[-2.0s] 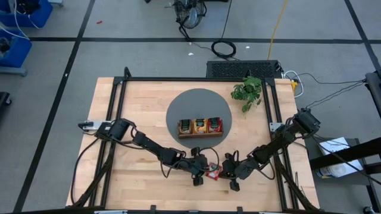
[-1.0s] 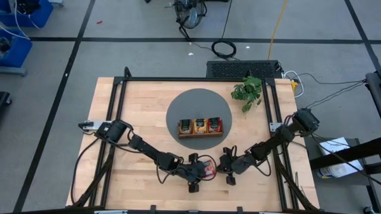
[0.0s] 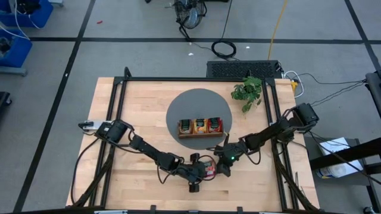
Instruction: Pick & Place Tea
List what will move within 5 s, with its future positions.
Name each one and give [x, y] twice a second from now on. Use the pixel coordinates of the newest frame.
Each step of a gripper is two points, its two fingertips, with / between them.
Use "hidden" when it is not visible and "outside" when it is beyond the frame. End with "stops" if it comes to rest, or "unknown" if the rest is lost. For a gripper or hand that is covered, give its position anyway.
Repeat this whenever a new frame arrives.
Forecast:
red tea packet: [209, 168] [209, 168] [209, 169] [208, 170] [212, 170] [217, 169] [218, 172] [215, 169] stops
robot's left gripper: [202, 173]/[202, 176] [202, 173]/[202, 176] [203, 174]/[203, 176] [204, 173]/[204, 176] [205, 177]/[204, 180] [208, 171]/[208, 176] [213, 163]/[212, 177] [214, 163]/[214, 173] [214, 167]/[214, 167] [209, 166]/[209, 166] [210, 166]/[210, 166]

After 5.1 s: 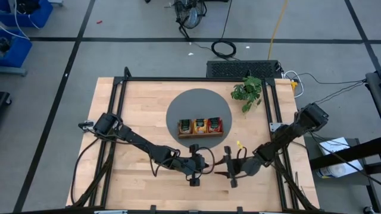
red tea packet: [213, 168] [213, 168] [213, 167] [214, 162] [213, 149] [217, 127] stops
robot's left gripper: [210, 166]/[210, 166] [209, 166]/[209, 166] [209, 166]/[209, 166] [209, 165]/[209, 167] [198, 173]/[197, 179] [191, 190]/[191, 190] [191, 188]/[191, 189] [190, 187]/[190, 188] [190, 182]/[190, 183] [189, 166]/[189, 166] [172, 145]/[172, 145]
robot's right gripper: [213, 172]/[213, 166] [214, 169]/[213, 162] [213, 168]/[212, 164] [211, 161]/[211, 161] [214, 149]/[214, 149] [217, 126]/[217, 126] [215, 126]/[215, 126] [214, 126]/[214, 126] [216, 129]/[216, 126] [218, 125]/[219, 120] [229, 125]/[229, 124]

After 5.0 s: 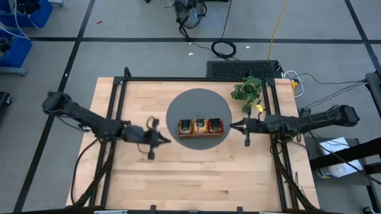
robot's left gripper: [172, 145]/[172, 145] [157, 136]/[157, 136] [155, 136]/[155, 136] [153, 135]/[153, 135] [150, 134]/[150, 134] stops
robot's right gripper: [229, 125]/[229, 124] [237, 127]/[237, 127] [237, 129]/[237, 129] [240, 128]/[240, 128] [239, 126]/[239, 126] stops

